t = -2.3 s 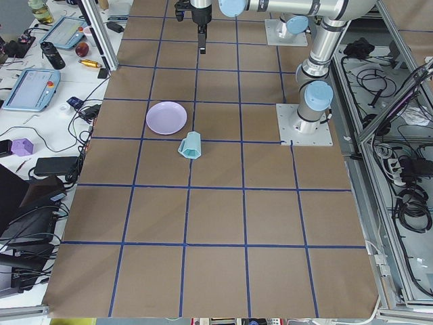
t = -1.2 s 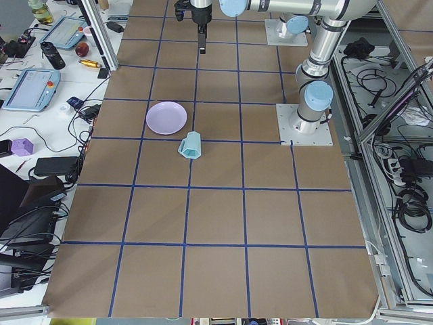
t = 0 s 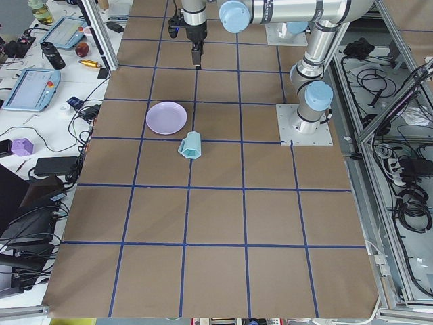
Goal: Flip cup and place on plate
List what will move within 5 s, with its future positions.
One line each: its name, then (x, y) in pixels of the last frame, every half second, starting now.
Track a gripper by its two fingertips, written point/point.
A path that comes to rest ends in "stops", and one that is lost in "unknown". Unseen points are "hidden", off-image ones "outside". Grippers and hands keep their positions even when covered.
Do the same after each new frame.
light teal faceted cup: (190, 146) (190, 146) (190, 146) hidden hidden hidden hidden hidden hidden hidden (181, 116)
robot's left gripper: (199, 70)/(201, 56) (195, 102)/(199, 84) (192, 130)/(195, 110) (191, 148)/(191, 128) (195, 154)/(194, 135) (196, 153)/(194, 135) (198, 147)/(197, 136) (197, 140)/(197, 136) (195, 132)/(195, 131) (189, 120)/(189, 119) (186, 107)/(187, 107)

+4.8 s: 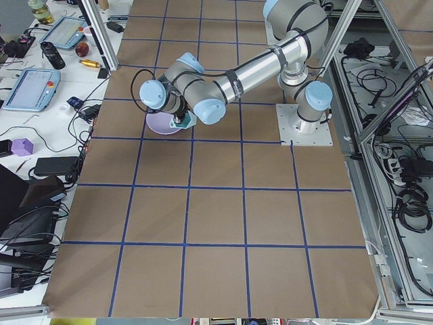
light teal faceted cup: (184, 119) (175, 109) (165, 100) (161, 102) (161, 110) stops
robot's left gripper: (188, 111)/(188, 110) (181, 99)/(181, 98) (172, 90)/(172, 90) (169, 96)/(170, 95) (170, 103)/(170, 103) (173, 105)/(174, 104) (170, 103)/(178, 95) (172, 88)/(182, 76) (182, 73)/(188, 60) (192, 59)/(195, 46) (200, 54)/(201, 41)

